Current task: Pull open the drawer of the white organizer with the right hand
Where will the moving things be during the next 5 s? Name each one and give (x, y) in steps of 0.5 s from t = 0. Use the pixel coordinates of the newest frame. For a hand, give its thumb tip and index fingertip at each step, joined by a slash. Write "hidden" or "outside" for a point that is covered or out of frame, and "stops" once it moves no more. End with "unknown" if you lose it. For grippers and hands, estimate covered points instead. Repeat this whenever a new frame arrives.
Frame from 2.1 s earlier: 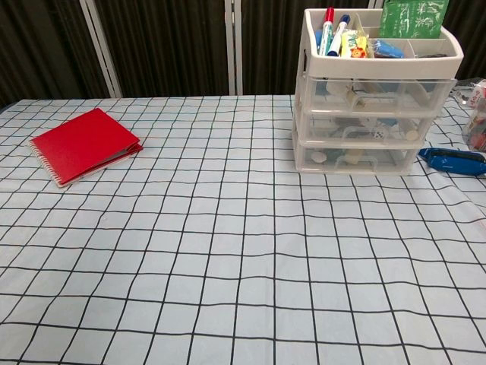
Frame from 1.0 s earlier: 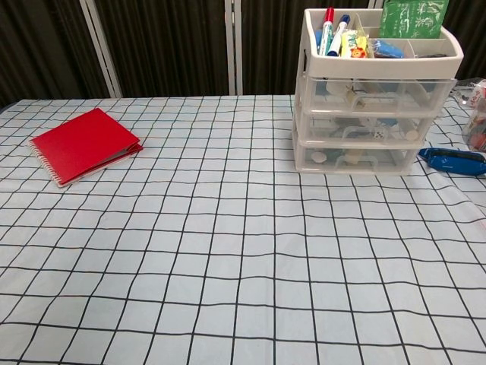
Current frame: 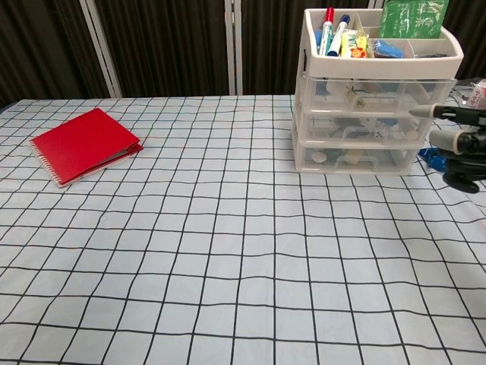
clear plastic drawer: (374, 89) (374, 89) (374, 89) (374, 89) (373, 89) (370, 91) (367, 96) (365, 104) (363, 112) stops
white trinket with black loop: (339, 85) (339, 85) (339, 85) (339, 85) (336, 85) (333, 86) (331, 91) (329, 98) (326, 105) stops
right robot hand: (431, 137)/(410, 112) (384, 132)/(374, 111) (367, 125)/(360, 106) (360, 122)/(354, 104) (356, 121)/(349, 106) (351, 121)/(342, 107) (350, 128)/(338, 113) (351, 144)/(333, 126) (353, 163)/(328, 143) (362, 163)/(334, 125) (362, 158)/(341, 103)

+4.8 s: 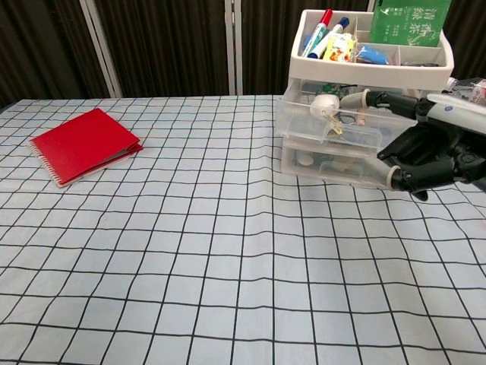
clear plastic drawer: (362, 113) (362, 113) (362, 115) (364, 120) (366, 128) (369, 136) stops
white trinket with black loop: (325, 106) (325, 106) (324, 109) (325, 114) (326, 122) (326, 128) stops
right robot hand: (365, 161)/(341, 104) (356, 153)/(341, 101) (349, 145)/(332, 115) (349, 145)/(331, 129) (361, 152)/(338, 138) (358, 170)/(340, 112) (339, 141)/(322, 62) (323, 127)/(304, 74) (315, 118)/(299, 84) (326, 119)/(298, 85) (341, 125)/(310, 93)

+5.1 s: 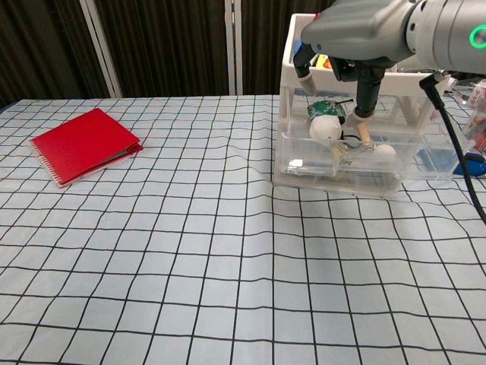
white trinket with black loop: (326, 129) (326, 129) (326, 129) (326, 129) (323, 129) (319, 122) (336, 82) (396, 17) hidden hidden hidden
right robot hand: (344, 126)/(313, 95) (343, 132)/(312, 106) (341, 136)/(309, 114) (339, 141)/(313, 120) (332, 142)/(318, 123) (325, 134)/(317, 115) (343, 92)/(334, 72) (404, 27)/(395, 2) outside outside outside

